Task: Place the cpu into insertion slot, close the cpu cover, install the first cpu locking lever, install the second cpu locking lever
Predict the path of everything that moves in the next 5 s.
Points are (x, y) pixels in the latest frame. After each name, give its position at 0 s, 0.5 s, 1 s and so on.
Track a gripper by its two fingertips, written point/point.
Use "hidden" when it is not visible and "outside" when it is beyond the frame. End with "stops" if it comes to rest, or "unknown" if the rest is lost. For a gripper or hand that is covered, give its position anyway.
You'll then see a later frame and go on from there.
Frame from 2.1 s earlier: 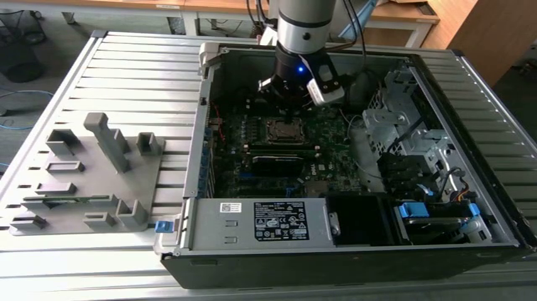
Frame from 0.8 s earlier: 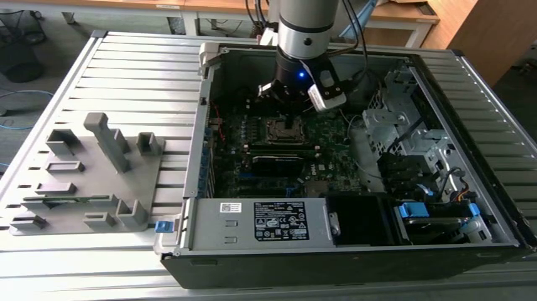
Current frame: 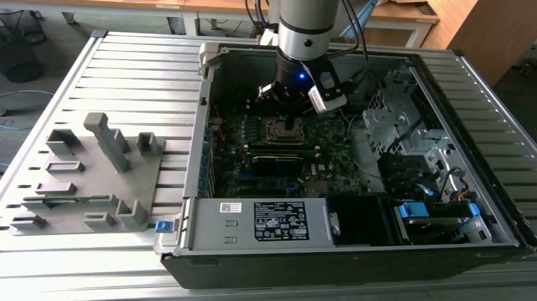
gripper: (289, 136)/(289, 136) (288, 136)/(288, 136) (288, 136)/(288, 136) (287, 136)/(286, 136) (286, 136)/(286, 136) (285, 136)/(284, 136) (282, 137)/(282, 137) (280, 138)/(279, 138) (278, 139)/(278, 139) stops

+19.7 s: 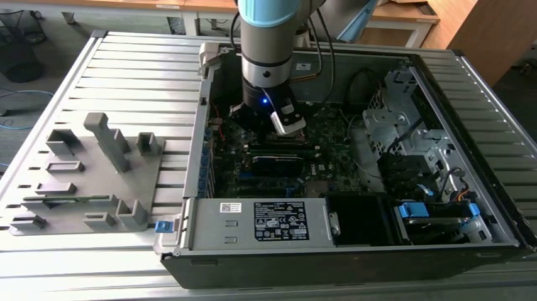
gripper: (263, 148)/(263, 148) (263, 149)/(263, 149) (264, 147)/(263, 147) (264, 144)/(263, 144) (264, 141)/(264, 141) (264, 141)/(264, 141) (265, 141)/(264, 141) (269, 141)/(268, 141) (275, 141)/(275, 141) (282, 141)/(281, 141) (284, 139)/(284, 139)

